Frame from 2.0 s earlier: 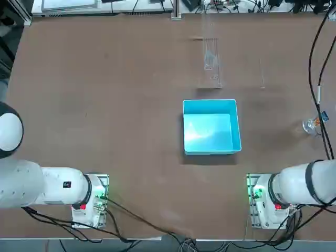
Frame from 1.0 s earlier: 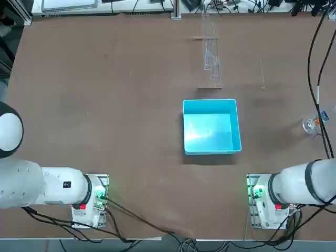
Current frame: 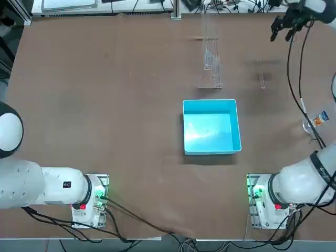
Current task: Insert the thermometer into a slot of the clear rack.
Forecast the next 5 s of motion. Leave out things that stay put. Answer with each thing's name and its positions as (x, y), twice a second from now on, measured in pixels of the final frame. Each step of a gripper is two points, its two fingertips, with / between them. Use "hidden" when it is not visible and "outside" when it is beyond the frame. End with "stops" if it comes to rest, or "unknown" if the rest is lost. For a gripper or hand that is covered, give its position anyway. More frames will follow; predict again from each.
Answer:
right gripper: (271, 41)/(287, 40) (266, 50)/(280, 50) (260, 60)/(272, 60) (256, 65)/(268, 66) (256, 68)/(267, 68) (257, 70)/(268, 70) (257, 71)/(267, 71) (255, 71)/(265, 71) (254, 71)/(263, 71) stops

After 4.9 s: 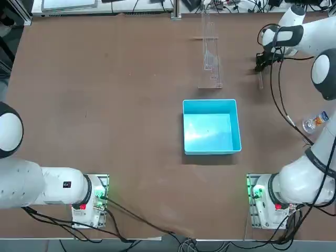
thin glass thermometer: (260, 74) (260, 67) (259, 55) (245, 46) (231, 42) (224, 40) (220, 41) (217, 43) (215, 44) (214, 47) (214, 50)
right gripper: (256, 71)/(260, 71) (256, 64)/(260, 64) (254, 51)/(260, 51) (242, 40)/(247, 41) (229, 37)/(234, 38) (222, 35)/(227, 37) (218, 36)/(224, 38) (215, 38)/(220, 40) (213, 39)/(218, 41) (213, 41)/(218, 44) (212, 41)/(221, 44)

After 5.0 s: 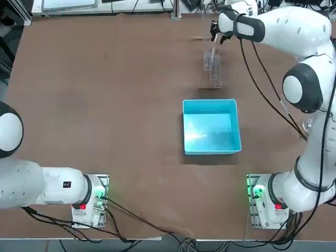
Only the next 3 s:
right gripper: (212, 41)/(221, 44) (212, 37)/(223, 41) (218, 33)/(231, 36) (241, 24)/(255, 25) (264, 15)/(279, 14) outside outside

